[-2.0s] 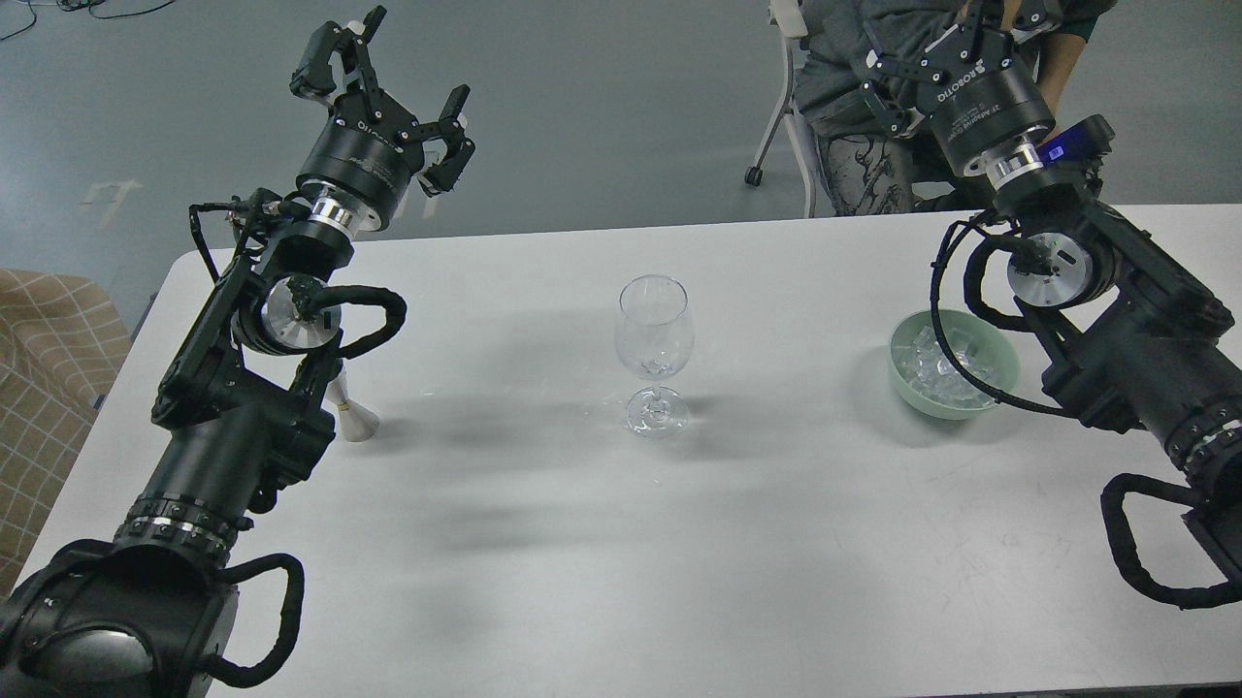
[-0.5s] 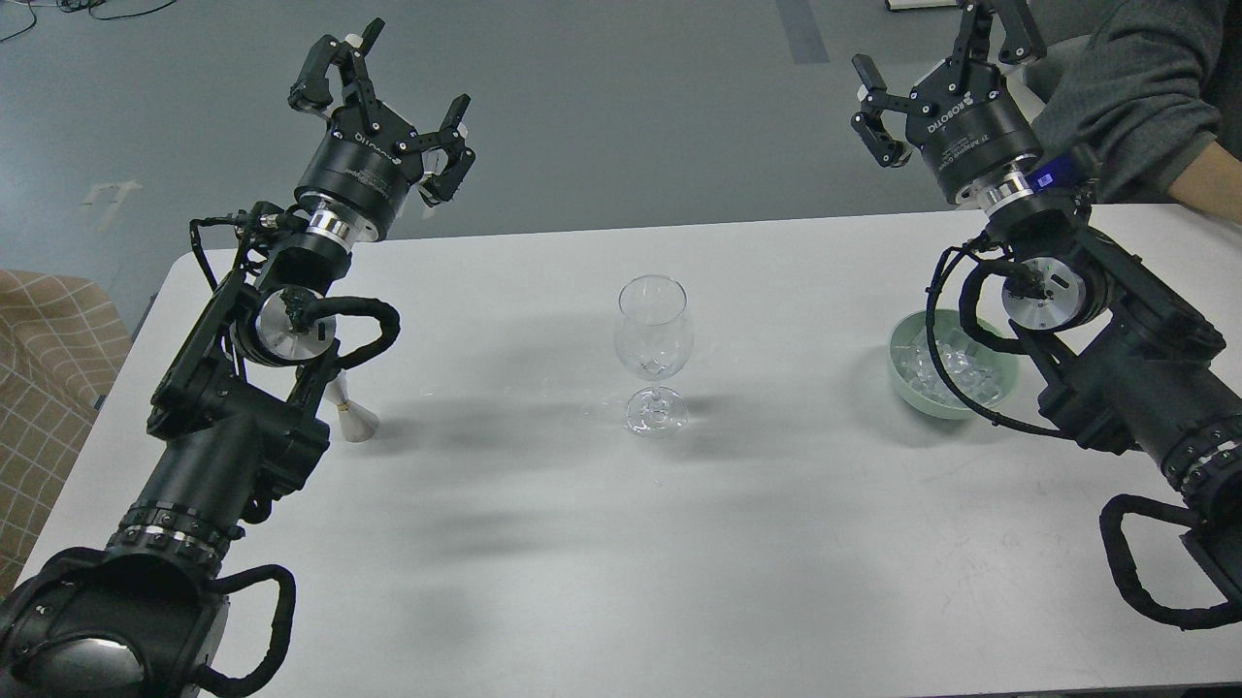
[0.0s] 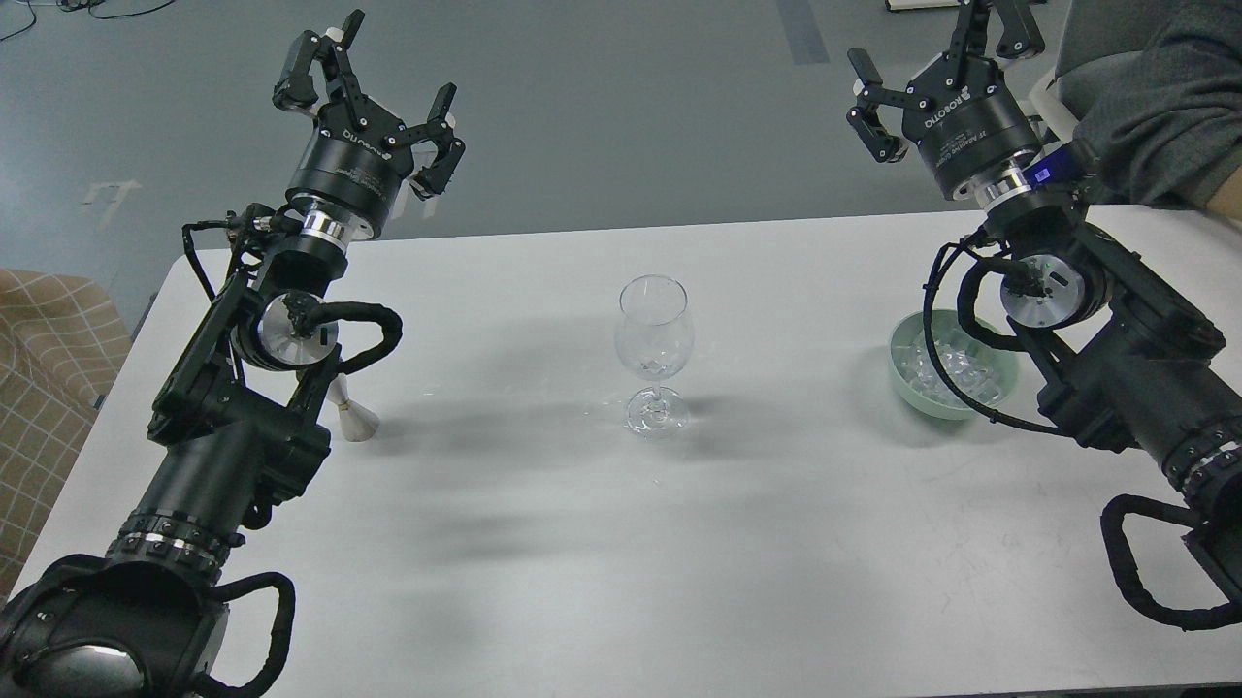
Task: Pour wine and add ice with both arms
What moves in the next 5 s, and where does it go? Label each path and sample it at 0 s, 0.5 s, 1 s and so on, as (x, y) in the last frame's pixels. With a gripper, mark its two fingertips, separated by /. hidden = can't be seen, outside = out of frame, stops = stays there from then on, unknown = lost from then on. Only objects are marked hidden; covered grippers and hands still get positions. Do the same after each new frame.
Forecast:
robot's left gripper: (359, 17)/(444, 82) (412, 14)/(487, 90) outside/(427, 66) (226, 116)/(338, 177) (202, 289)/(308, 330) (239, 404)/(335, 426) (252, 411)/(341, 425) (254, 404)/(341, 417) (263, 400)/(348, 417) (279, 386)/(362, 405) (294, 371)/(374, 390)
robot's right gripper: outside/(857, 52) outside/(852, 60) outside/(853, 58) outside/(848, 71) (922, 15)/(846, 92) (920, 24)/(846, 101) (906, 44)/(837, 120) (904, 56)/(836, 131) (903, 65)/(837, 139) (903, 65)/(836, 139) (903, 75)/(837, 148)

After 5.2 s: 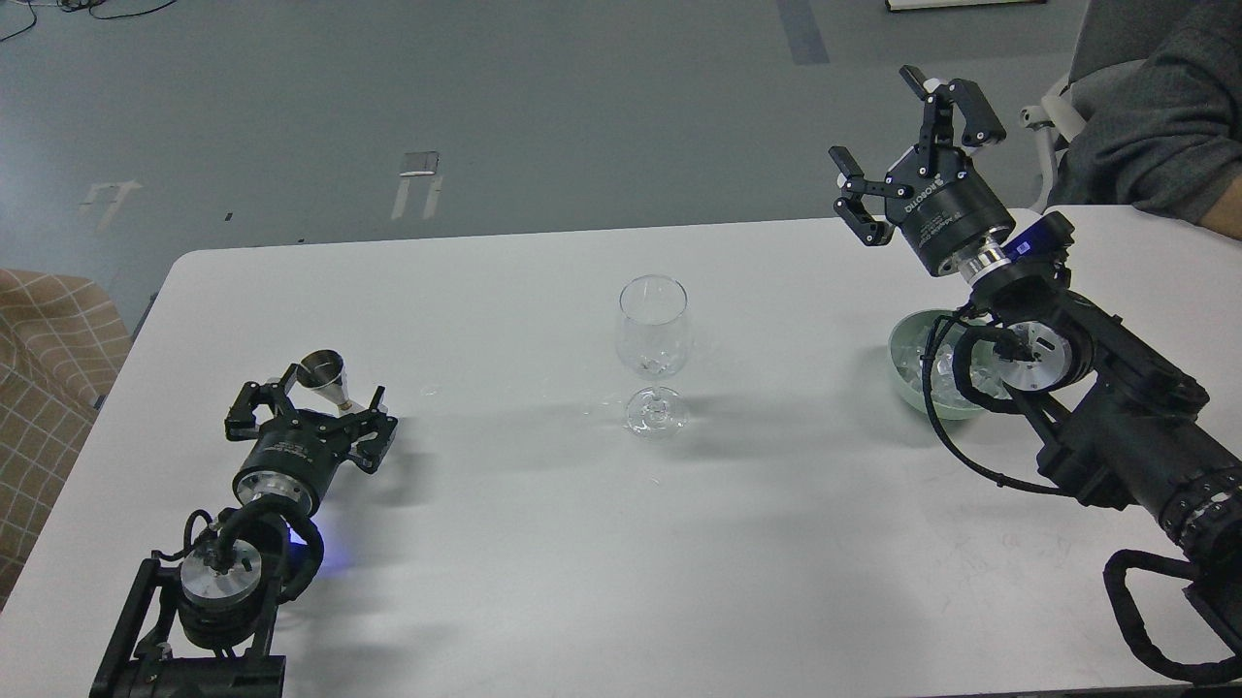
metal jigger: (340, 396) (340, 396) (339, 394) (337, 389) (343, 365) (370, 324) (443, 296) (508, 265) (550, 243) (569, 255) (571, 262)
robot's left gripper: (298, 369)/(373, 388) (312, 369)/(362, 382) (320, 366)/(354, 376) (332, 368)/(348, 372) (338, 353)/(338, 353) (377, 307)/(377, 307) (449, 262)/(449, 262) (542, 271)/(542, 271) (573, 218)/(573, 218) (583, 236)/(583, 236) (582, 246)/(582, 246)

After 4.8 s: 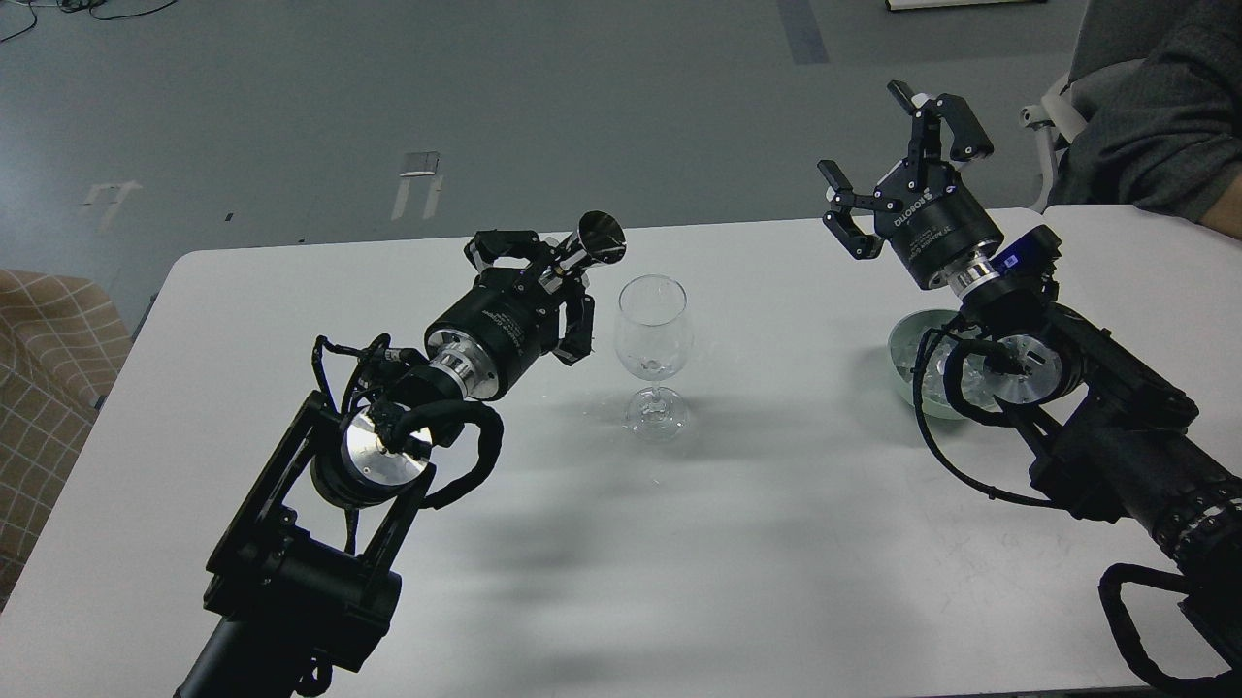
metal jigger: (571, 262) (572, 264) (570, 263) (580, 265) (587, 263) (586, 255) (589, 254) (597, 253) (599, 249) (584, 238) (574, 226)
robot's left gripper: (580, 244)/(580, 244) (581, 245)/(581, 245) (581, 247)/(581, 247) (577, 245)/(577, 245) (593, 243)/(593, 243) (589, 234)/(589, 234) (588, 228)/(588, 229) (609, 227)/(609, 227) (602, 222)/(602, 223) (586, 204)/(586, 205) (597, 187)/(597, 187)

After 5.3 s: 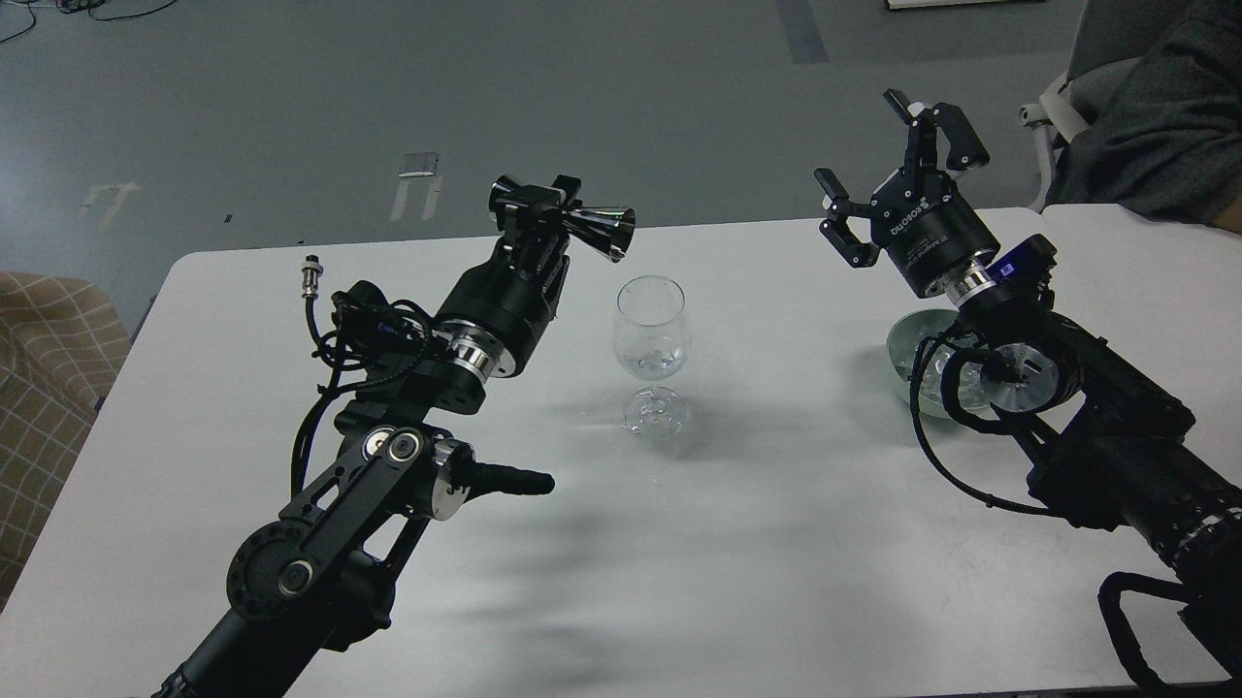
metal jigger: (569, 219) (429, 262) (360, 319) (352, 355) (353, 379) (351, 395) (347, 404) stops
robot's left gripper: (560, 189)/(561, 189) (430, 227)/(434, 229) (343, 298)/(371, 308) (335, 329)/(374, 342) (328, 346)/(377, 362) (314, 347)/(387, 372) (310, 385)/(389, 412) (294, 411)/(375, 436) (176, 387)/(273, 410) outside/(109, 221) (142, 59)/(223, 141)
robot's right gripper: (887, 101)/(823, 171) (888, 102)/(823, 173) (886, 108)/(822, 178) (881, 109)/(817, 179) (881, 109)/(817, 179) (880, 108)/(816, 178) (881, 109)/(817, 179) (879, 111)/(815, 181) (885, 106)/(820, 177) (923, 70)/(857, 146) (994, 65)/(996, 128)

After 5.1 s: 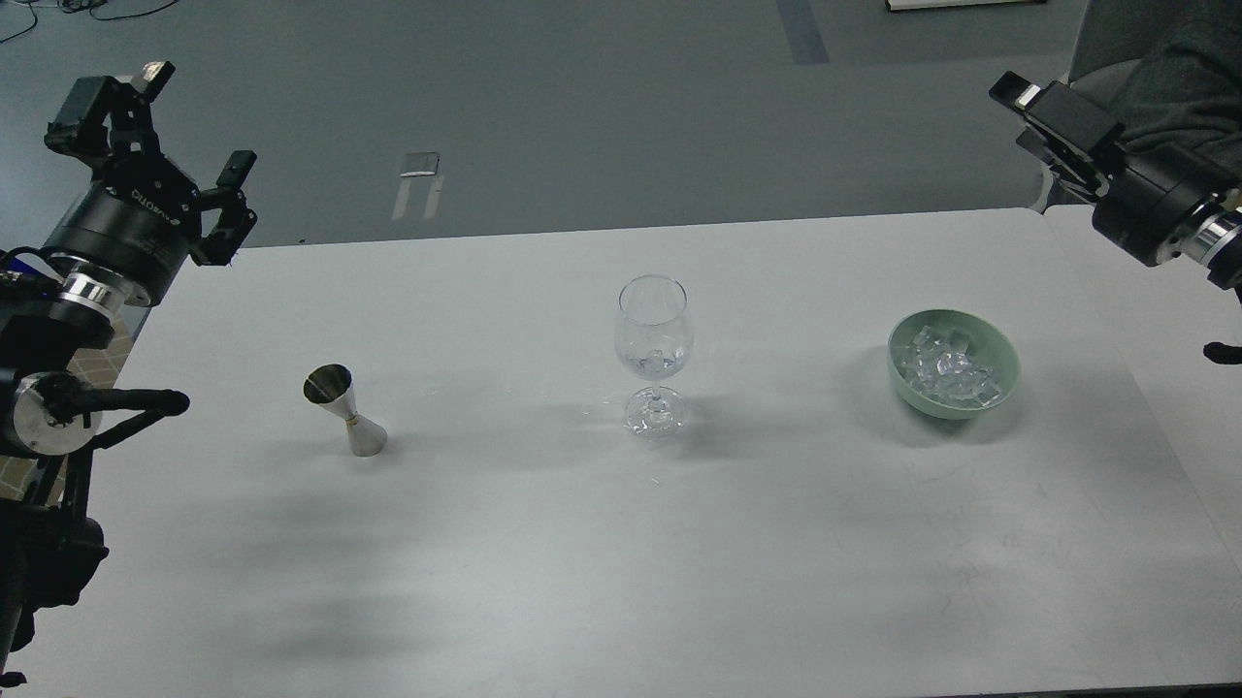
clear ice cube: (945, 363) (945, 363) (945, 363) (945, 363) (945, 363) (940, 353) (913, 163) (781, 122) (686, 218) (664, 265) (650, 283)
robot's left gripper: (166, 68)/(243, 149) (244, 96)/(307, 174) (260, 105)/(321, 181) (261, 106)/(323, 182) (260, 105)/(321, 181) (260, 104)/(321, 181) (260, 101)/(322, 178) (261, 93)/(324, 171) (282, 98)/(343, 175) stops
robot's right gripper: (997, 95)/(1022, 138) (970, 314)/(1038, 284) (953, 359)/(991, 343) (938, 368)/(976, 353) (935, 372)/(964, 361) (948, 362)/(948, 362) (952, 196)/(952, 196) (752, 91)/(752, 91) (689, 239)/(689, 239) (667, 262)/(667, 262) (655, 289)/(658, 285)

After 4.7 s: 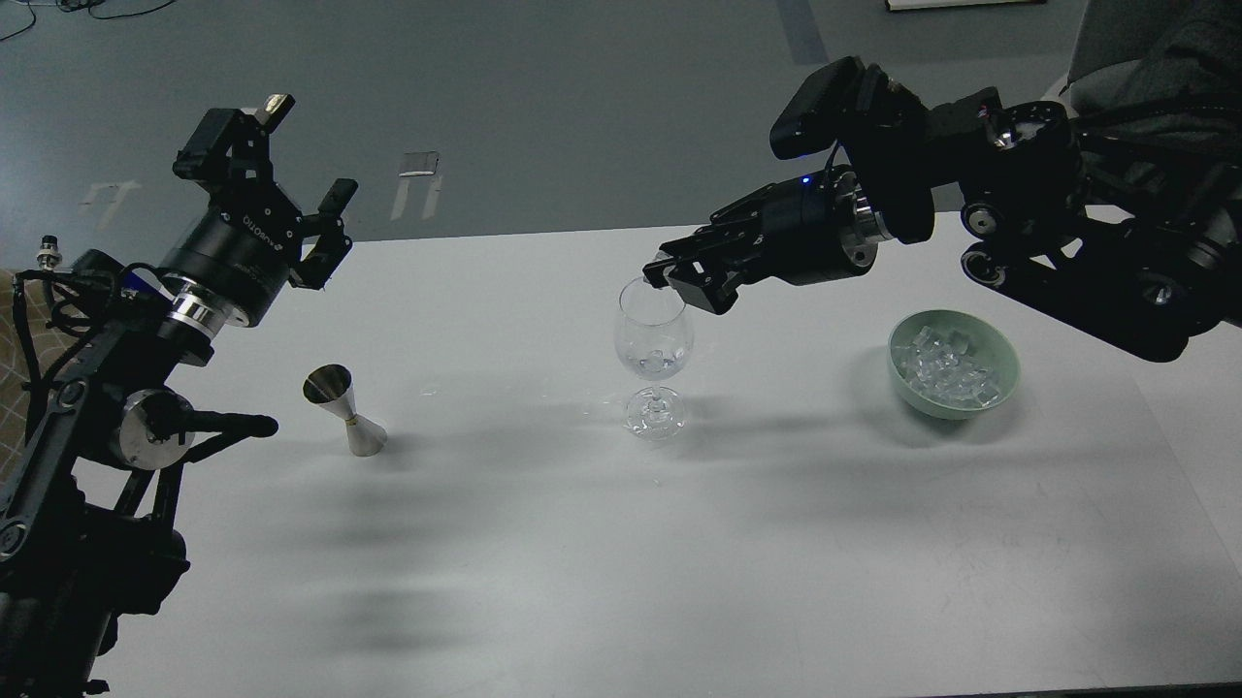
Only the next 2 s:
clear ice cube: (654, 273) (646, 291) (656, 358) stops
robot's left gripper: (284, 99)/(344, 177) (281, 96)/(342, 174) (280, 94)/(341, 172) (274, 101)/(335, 178) (285, 40)/(352, 121)
robot's right gripper: (659, 275)/(659, 275) (646, 298)/(658, 280) (631, 309)/(659, 270) outside outside

